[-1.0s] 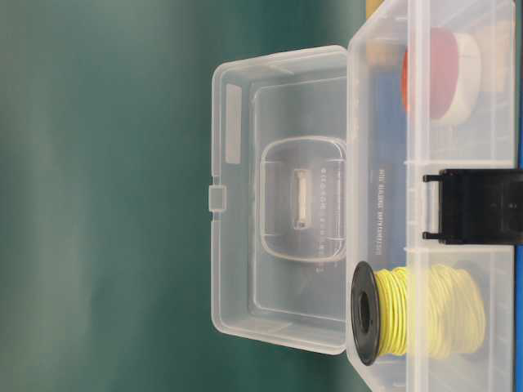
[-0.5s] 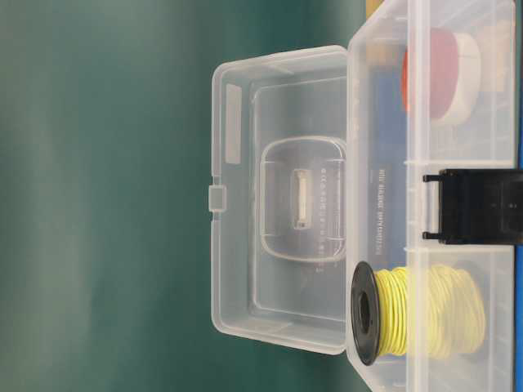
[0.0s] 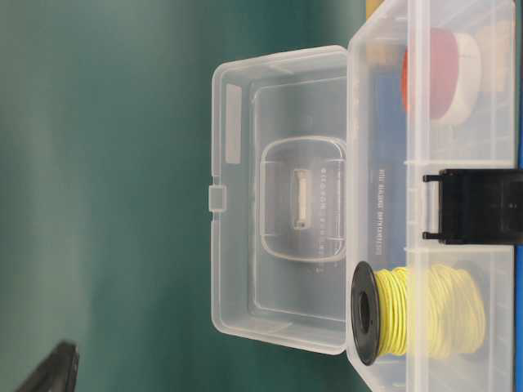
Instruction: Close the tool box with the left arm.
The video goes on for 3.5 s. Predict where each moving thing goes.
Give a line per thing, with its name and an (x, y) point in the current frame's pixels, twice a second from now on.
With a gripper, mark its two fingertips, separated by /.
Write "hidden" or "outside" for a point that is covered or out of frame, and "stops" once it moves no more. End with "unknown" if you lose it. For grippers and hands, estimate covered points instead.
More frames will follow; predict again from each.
clear plastic toolbox lid: (280, 200) (280, 200) (280, 200) (274, 200) (260, 200) (273, 201) (351, 201) (351, 201)
black and white gripper: (70, 343)/(78, 353) (151, 243)/(155, 248) (233, 220)/(237, 224) (231, 213)/(237, 217) (194, 204)/(200, 211) (199, 236)/(208, 250) (184, 290)/(193, 317) (80, 345)/(88, 355)

